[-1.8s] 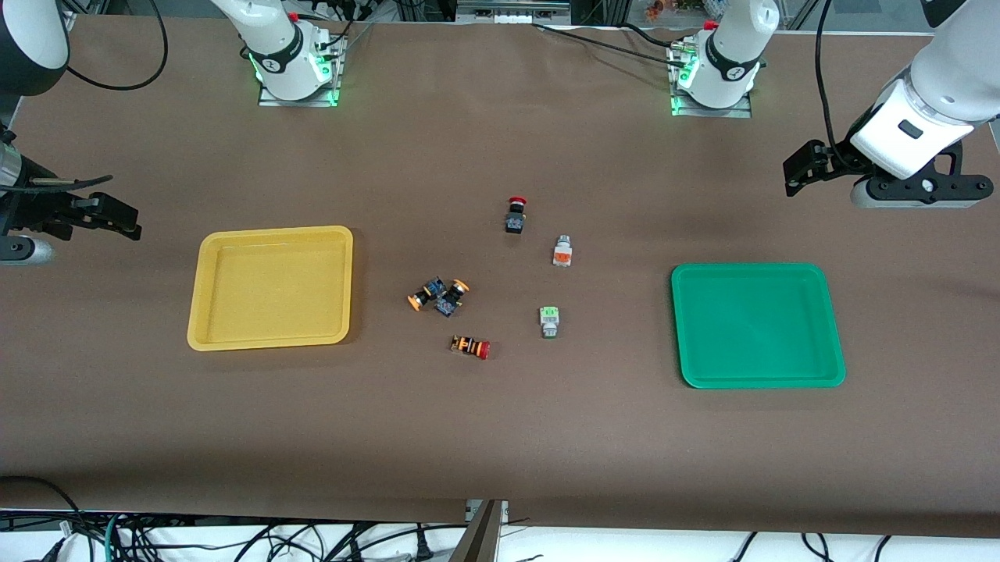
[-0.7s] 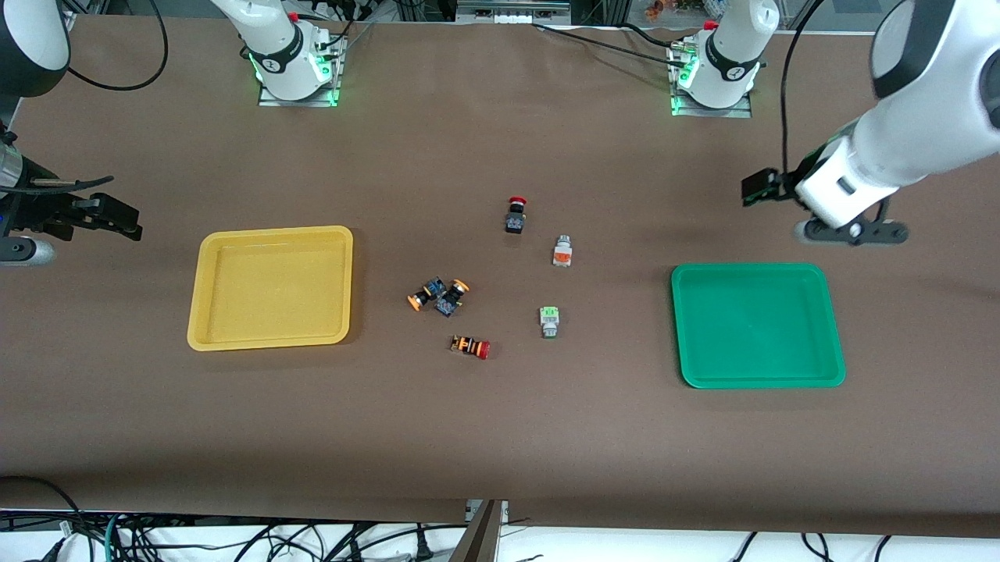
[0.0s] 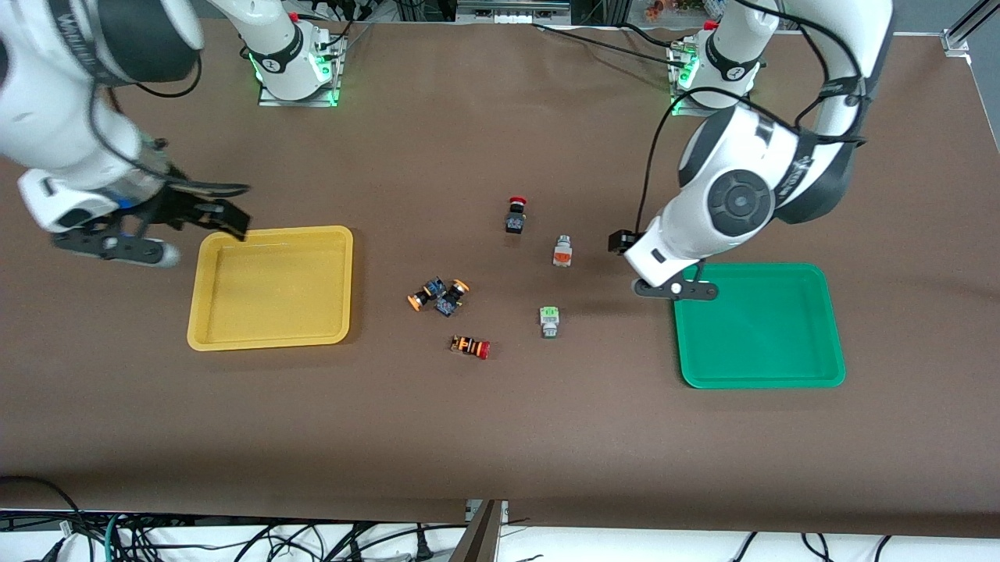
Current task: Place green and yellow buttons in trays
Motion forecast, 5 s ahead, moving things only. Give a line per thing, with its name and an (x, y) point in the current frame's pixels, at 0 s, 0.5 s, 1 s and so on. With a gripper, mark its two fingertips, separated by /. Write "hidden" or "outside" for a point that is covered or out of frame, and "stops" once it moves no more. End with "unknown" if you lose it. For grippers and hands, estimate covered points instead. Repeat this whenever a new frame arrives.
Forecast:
white button with orange tab: (562, 251) hidden hidden hidden hidden hidden hidden hidden (730, 323) stops
black button with yellow cap: (427, 293) (427, 293) (427, 293) (427, 293) (427, 293) (427, 293) (427, 293) (427, 293) (419, 295) (368, 295) (305, 294)
robot's left gripper: (621, 248)/(668, 252) (572, 246)/(615, 251) (543, 245)/(582, 250) (544, 250)/(578, 254) (559, 251)/(576, 253) (645, 276)/(664, 280) (726, 310)/(744, 318) (714, 316)/(745, 331) (652, 316)/(694, 335) (557, 310)/(600, 315) (525, 316)/(566, 318)
robot's right gripper: (183, 226)/(240, 236) (254, 262)/(305, 276) (318, 306)/(359, 325) (388, 303)/(422, 326) (393, 299)/(420, 329) (403, 292)/(428, 322) (404, 291)/(428, 320) (412, 298)/(425, 313) (413, 301)/(423, 313) (355, 310)/(369, 320) (296, 313)/(314, 319)

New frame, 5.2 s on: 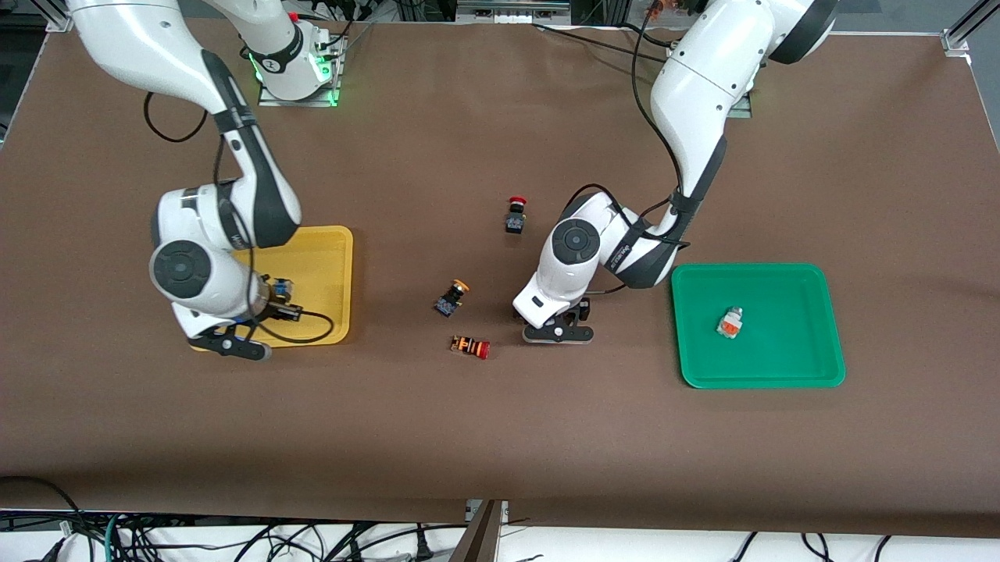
black button with yellow cap: (277, 293) (227, 295) (227, 303) (227, 303) hidden (227, 303) stops
robot's left gripper: (526, 318)/(565, 319) (540, 319)/(558, 320) (595, 317)/(614, 319) (721, 332)/(741, 339) (767, 334)/(784, 344) (758, 326)/(795, 349) (795, 288)/(847, 312) (838, 236)/(903, 245) (841, 197)/(903, 197) stops
robot's right gripper: (269, 312)/(287, 316) (220, 313)/(238, 314) (209, 309)/(232, 310) (205, 309)/(244, 311) (287, 300)/(323, 311) (348, 288)/(382, 305) (396, 285)/(426, 306) (422, 297)/(449, 320) (434, 299)/(459, 323) (435, 302)/(457, 321) (438, 308)/(451, 319)

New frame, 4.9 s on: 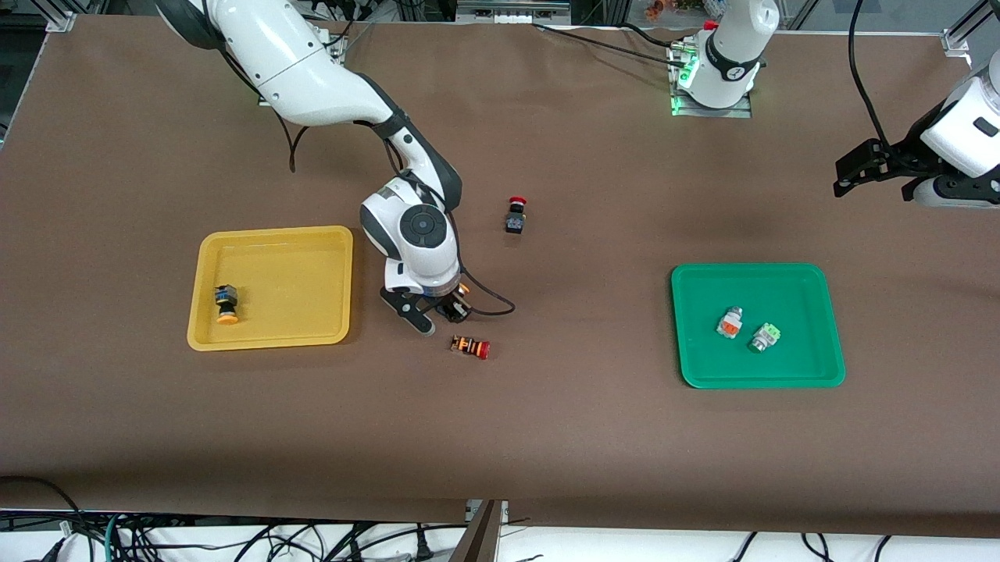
black button with yellow cap: (452, 297) (421, 307) hidden hidden (313, 310) stops
robot's right gripper: (439, 308)/(451, 319) (401, 316)/(416, 326) (352, 321)/(370, 329) (317, 320)/(335, 326) (300, 320)/(318, 324) (290, 313)/(328, 324) (255, 303)/(298, 314) (155, 285)/(200, 294) (87, 251)/(143, 259) (103, 245)/(165, 250) (100, 257)/(161, 263)

